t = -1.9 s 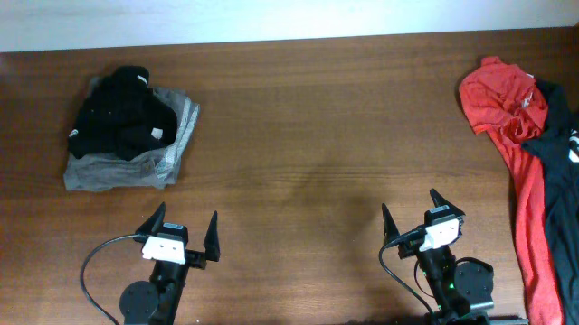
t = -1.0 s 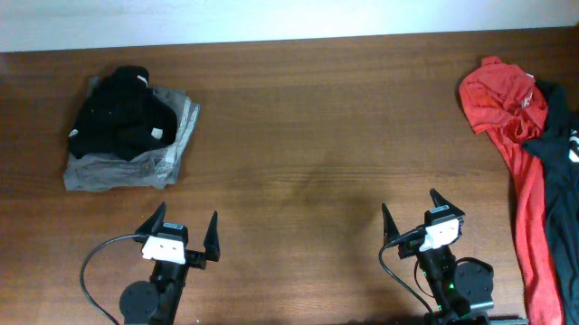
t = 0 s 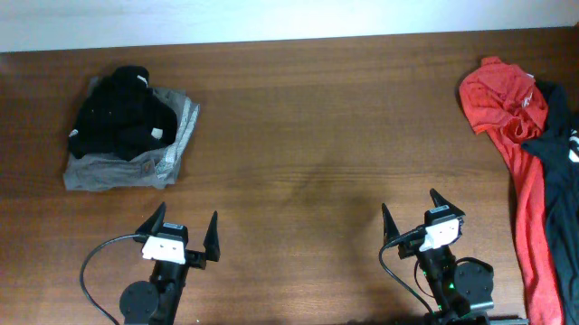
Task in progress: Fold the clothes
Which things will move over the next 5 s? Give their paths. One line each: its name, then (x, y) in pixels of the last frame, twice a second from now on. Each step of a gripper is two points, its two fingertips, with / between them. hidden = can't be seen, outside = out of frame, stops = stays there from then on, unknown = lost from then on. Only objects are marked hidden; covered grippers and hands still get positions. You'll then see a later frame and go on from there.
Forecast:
dark green Nike T-shirt: (561, 188) (561, 188) (561, 188) (561, 188) (561, 188) (561, 188) (561, 188) (561, 188) (557, 184) (550, 177) (456, 190)
robot's left gripper: (165, 205)/(213, 213) (165, 205)/(213, 213) (165, 205)/(213, 213) (165, 205)/(213, 213) (172, 204)/(219, 215) (153, 153)/(207, 167) (165, 65)/(215, 75) (180, 79)/(225, 86) (189, 81)/(231, 87) (185, 80)/(229, 86) (140, 73)/(195, 77)
robot's right gripper: (385, 205)/(430, 191) (385, 205)/(430, 191) (385, 205)/(430, 191) (385, 205)/(430, 191) (382, 206)/(427, 190) (393, 197)/(441, 181) (401, 142)/(447, 148) (545, 109)/(571, 140) (535, 134)/(546, 149) (549, 100)/(549, 101) (320, 110)/(320, 110)

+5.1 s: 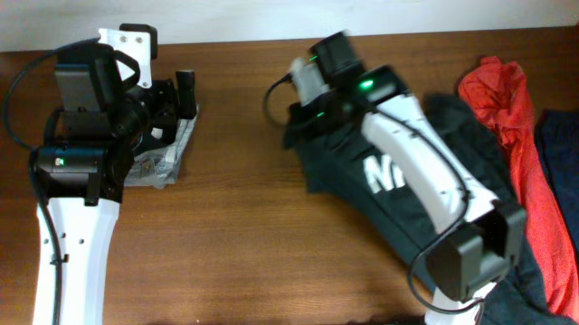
dark green Nike T-shirt: (432, 194) (398, 203) (398, 203) (368, 196) (331, 188) (319, 186) (330, 180) (354, 165) (362, 160) (360, 160) (350, 164)
robot's left gripper: (134, 78)/(190, 80) (139, 89)/(194, 91) (278, 133)/(299, 146) (303, 156)/(315, 165) (212, 160)/(212, 160) (187, 159)/(204, 158) (246, 151)/(261, 154) (234, 148)/(256, 153) (197, 186)/(221, 185) (213, 184)/(237, 185) (212, 179)/(212, 179)
robot's right gripper: (285, 133)/(286, 133) (313, 130)/(341, 125) (422, 123)/(448, 136) (421, 124)/(448, 135) (421, 124)/(449, 136) (388, 155)/(404, 158) (452, 71)/(456, 71) (441, 135)/(483, 150) (432, 189)/(466, 211) (430, 187)/(464, 210) (445, 188)/(477, 217)

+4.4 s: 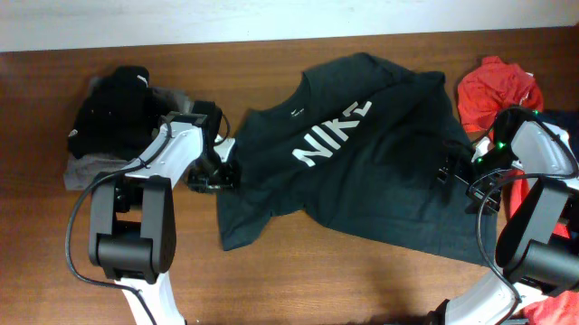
dark green Nike T-shirt: (362, 160) (352, 163) (342, 167) (337, 170) (337, 170) (337, 170) (337, 162) (331, 147) (305, 171) (321, 137) (276, 153)
robot's left gripper: (214, 192)/(239, 192) (222, 176)/(222, 176) (186, 183)/(186, 183) (186, 183)/(186, 183) (186, 183)/(186, 183) (186, 183)/(186, 183) (191, 183)/(191, 183) (162, 114)/(162, 114) (20, 86)/(20, 86) outside (28, 90)/(28, 90)
robot's right gripper: (430, 187)/(464, 210) (436, 185)/(469, 211) (441, 225)/(470, 255) (453, 253)/(453, 253) (448, 237)/(471, 268) (458, 255)/(468, 276) (486, 234)/(487, 234) (532, 163)/(533, 164) outside outside outside

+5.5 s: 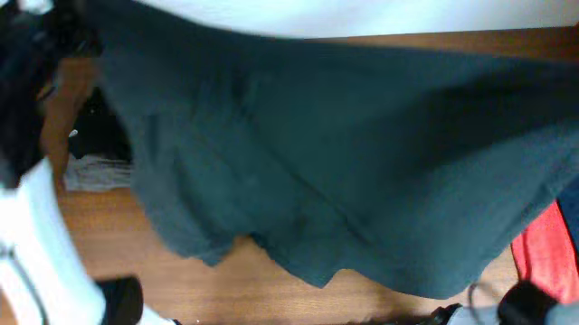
dark green Nike T-shirt: (330, 149) (318, 162) (318, 162) (318, 162) (318, 162) (353, 170) stops
robot's left gripper: outside (186, 11)/(208, 11) (139, 14)/(188, 14) (132, 98)/(176, 94) (155, 144)/(194, 140) (152, 143)/(197, 137) (176, 192)/(209, 187) (204, 202)/(214, 200) (210, 197)/(210, 197) stops
robot's right gripper: outside (443, 37)/(469, 51) (530, 47)/(573, 72) (503, 111)/(514, 117) (435, 166)/(435, 166) (483, 178)/(485, 180) (496, 130)/(516, 148) (495, 141)/(517, 161) (496, 194)/(521, 223) (491, 258)/(505, 287) (489, 272)/(490, 274)

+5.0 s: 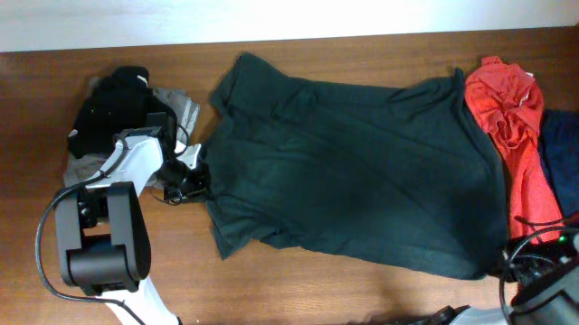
dark green Nike T-shirt: (353, 170) (350, 168) (350, 168) (347, 167) (344, 166) (344, 165) (343, 161) (339, 148) (337, 140) (337, 143) (337, 151)
robot's left gripper: (208, 198)/(212, 197) (192, 204)/(198, 202) (208, 191)/(214, 189) (187, 203)/(187, 203) (181, 219)/(202, 210) (198, 215)/(198, 215) (174, 196)/(174, 196) (169, 164)/(169, 164) (188, 142)/(188, 142) (185, 188)/(185, 188) (170, 178)/(170, 178)
robot's right gripper: (489, 272)/(490, 274) (505, 247)/(505, 247) (503, 244)/(503, 244) (505, 242)/(505, 242) (505, 241)/(506, 244) (502, 239)/(503, 241) (518, 223)/(519, 225) (505, 197)/(506, 199) (495, 186)/(495, 187) (502, 211)/(502, 211) (508, 212)/(509, 213)

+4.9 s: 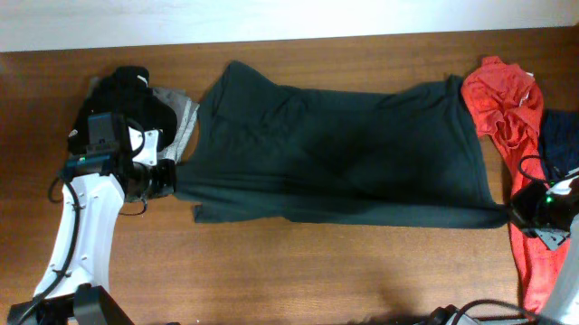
dark green Nike T-shirt: (337, 152) (337, 149) (337, 150) (337, 150) (337, 148) (336, 144) (333, 151) (328, 160) (330, 155) (332, 157) (334, 159)
robot's left gripper: (171, 184)/(171, 184) (185, 167)/(185, 167) (179, 204)/(200, 200) (212, 217)/(212, 217) (197, 207)/(197, 207) (183, 155)/(183, 155) (180, 203)/(180, 203) (171, 245)/(171, 245) (167, 207)/(167, 207) (190, 154)/(190, 154) (184, 178)/(184, 178)
robot's right gripper: (509, 216)/(509, 216) (500, 203)/(501, 204) (498, 205)/(499, 205) (498, 205)/(498, 205) (494, 212)/(494, 213) (506, 192)/(507, 193) (500, 206)/(500, 206) (501, 209)/(502, 210) (501, 209)/(502, 210) (498, 193)/(498, 194) (484, 205)/(485, 205)

